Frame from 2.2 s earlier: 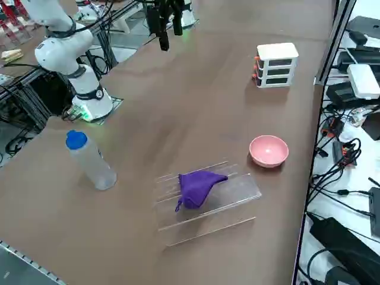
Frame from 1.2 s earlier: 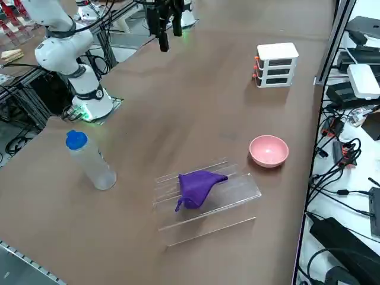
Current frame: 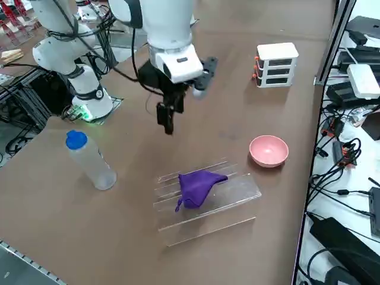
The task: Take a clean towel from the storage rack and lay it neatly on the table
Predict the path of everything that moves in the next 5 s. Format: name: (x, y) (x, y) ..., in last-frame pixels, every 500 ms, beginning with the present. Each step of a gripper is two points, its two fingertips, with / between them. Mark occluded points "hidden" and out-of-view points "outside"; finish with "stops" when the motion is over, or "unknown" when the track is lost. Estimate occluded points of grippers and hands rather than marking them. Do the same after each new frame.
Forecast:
purple towel: (198, 186) (198, 186) (198, 186) (198, 186) (198, 186) (198, 186) (198, 186) (199, 187) (200, 186) (194, 181) (183, 173)
gripper: (169, 133)/(180, 112) (176, 174)/(186, 149) (168, 206)/(180, 179) (175, 211)/(184, 185) (181, 215)/(187, 196) (185, 211)/(189, 198) (187, 212)/(191, 201) (190, 214)/(193, 205) (193, 207)/(194, 206) (198, 179)/(199, 177) (186, 151)/(186, 149)

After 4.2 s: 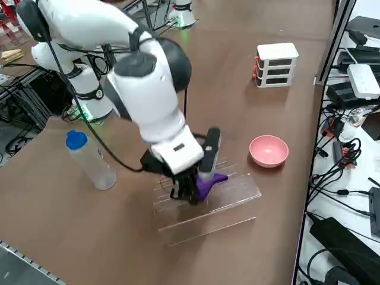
purple towel: (200, 185) (189, 177) (178, 169) (175, 158) (176, 148) (176, 140) (174, 134) (172, 128) (173, 123) (173, 119) (173, 115)
gripper: (195, 197)/(195, 196) (196, 160)/(196, 158) (177, 148)/(177, 146) (176, 135)/(177, 134) (179, 123)/(180, 122) (174, 119)/(174, 118) (174, 109)/(174, 108) (173, 104)/(173, 103) (174, 99)/(175, 98) (177, 96)/(178, 95) (177, 94)/(177, 93)

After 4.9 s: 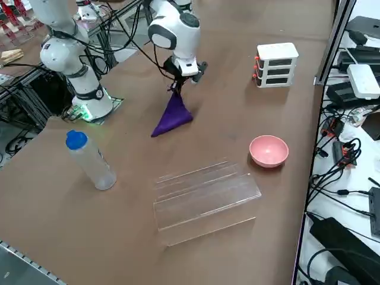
gripper: (177, 95)/(177, 95) (176, 94)/(177, 92) (175, 92)/(181, 82) (173, 82)/(185, 72) (171, 86)/(182, 78) (170, 95)/(177, 89) (169, 97)/(176, 91) stops

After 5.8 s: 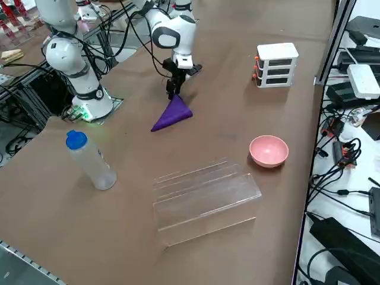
gripper: (170, 99)/(177, 94) (170, 99)/(177, 94) (170, 100)/(177, 95) (171, 100)/(176, 96) (173, 99)/(176, 97) (173, 98)/(176, 96) (174, 97)/(176, 96) (173, 96)/(174, 95) (177, 90)/(177, 90) (184, 96)/(185, 96) (192, 106)/(192, 106)

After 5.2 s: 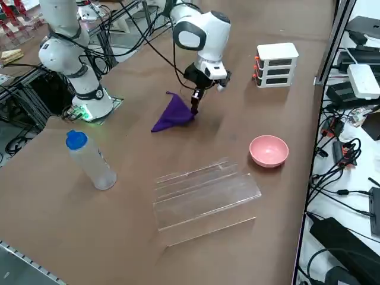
purple towel: (175, 115) (176, 117) (176, 119) (178, 121) stops
gripper: (194, 112)/(194, 112) (196, 122)/(196, 122) (197, 127)/(198, 125) (199, 127)/(203, 118) (191, 117)/(200, 105) (166, 117)/(182, 106) (145, 123)/(161, 114) (144, 129)/(158, 122) (147, 130)/(158, 124) (149, 130)/(159, 125) (151, 131)/(159, 126)

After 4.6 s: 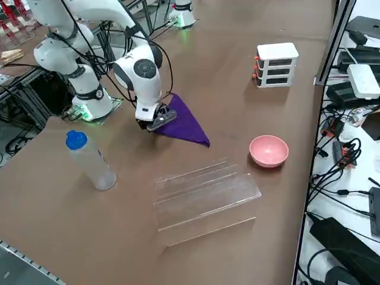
purple towel: (179, 122) (179, 122) (179, 122) (179, 122) (180, 122) (180, 122) (182, 121) (183, 119) (186, 118) (189, 117) (191, 117)
gripper: (149, 131)/(160, 125) (151, 130)/(158, 127) (153, 129)/(157, 128) (154, 128)/(154, 128) (154, 125)/(154, 125) (159, 122)/(160, 122) (181, 109)/(181, 109) (203, 96)/(203, 96) (213, 96)/(213, 96) (219, 92)/(219, 92) (222, 92)/(222, 92)

